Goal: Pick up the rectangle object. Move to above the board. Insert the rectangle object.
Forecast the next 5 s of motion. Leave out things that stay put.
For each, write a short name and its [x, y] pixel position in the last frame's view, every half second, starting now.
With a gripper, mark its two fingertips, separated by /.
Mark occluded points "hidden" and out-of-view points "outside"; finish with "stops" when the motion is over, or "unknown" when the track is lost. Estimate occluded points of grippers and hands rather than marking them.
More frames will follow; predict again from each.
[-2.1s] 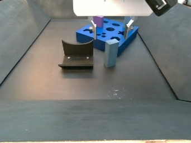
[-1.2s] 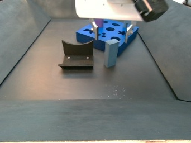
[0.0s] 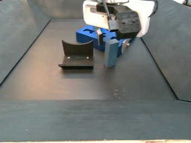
gray-blue rectangular block: [111, 53] [111, 53] [112, 54] [111, 52] [110, 50] [115, 39] [121, 26] [129, 9] [130, 0] [122, 0] [114, 1]
white robot gripper: [101, 45]/[123, 53] [103, 48]/[121, 59] [108, 53]/[116, 58] [108, 53]/[114, 56] [107, 51]/[113, 54] [111, 40]/[119, 43] [116, 27]/[125, 30] [121, 15]/[131, 19] outside outside outside

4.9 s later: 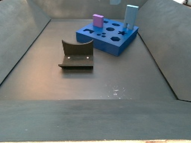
gray-blue rectangular block: [115, 1] [108, 1] [106, 1] [106, 1] [107, 1] [108, 1] [108, 1] [109, 1] [111, 1] [110, 1] [110, 3]
white robot gripper: outside outside outside outside outside outside [109, 0]/[106, 1] [111, 1]/[106, 3] [113, 1]/[108, 2] [112, 0]/[108, 1] [112, 3]/[107, 5]

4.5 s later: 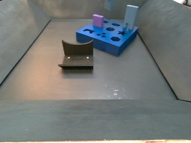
gray-blue rectangular block: [110, 1] [110, 3] [109, 6] [108, 8] [106, 9] [106, 9] [106, 9] [106, 10] [106, 12] stops
white robot gripper: [112, 0]/[108, 1] [112, 3]/[107, 5] [111, 7]/[107, 8] [110, 9]/[105, 11] [108, 10]/[104, 11] [108, 10]/[103, 11] [108, 10]/[103, 11] [108, 11]/[103, 12] [108, 12]/[103, 14] stops

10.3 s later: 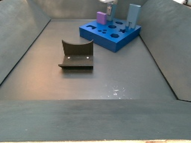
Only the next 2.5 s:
gray-blue rectangular block: [111, 13] [111, 13] [107, 15] [106, 16] [105, 17] [104, 18]
blue board with shaped holes: [110, 33] [110, 33] [108, 32] [107, 32] [106, 32] [105, 32]
white robot gripper: [113, 13]/[109, 15] [113, 13]/[108, 15] [109, 16]/[105, 17] [108, 16]/[104, 18] [107, 17]/[102, 19] [106, 18]/[101, 20]

